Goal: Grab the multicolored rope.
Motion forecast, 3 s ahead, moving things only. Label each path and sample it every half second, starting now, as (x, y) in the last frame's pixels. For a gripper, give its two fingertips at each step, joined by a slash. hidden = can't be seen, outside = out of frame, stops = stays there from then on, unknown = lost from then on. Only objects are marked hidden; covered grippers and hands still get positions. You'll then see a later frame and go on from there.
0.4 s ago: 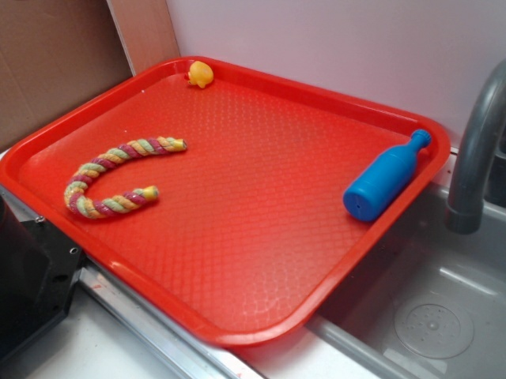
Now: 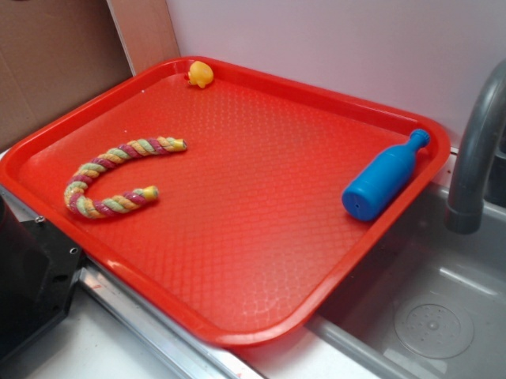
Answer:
multicolored rope: (116, 177) (116, 177) (116, 177) (120, 177) (126, 178) (126, 157) (121, 122)
robot's right gripper: outside/(24, 3) (4, 109)/(59, 114) (28, 170)/(83, 174) (45, 186)/(97, 194) (70, 190)/(107, 197) (82, 188)/(103, 193) (85, 108)/(103, 112)

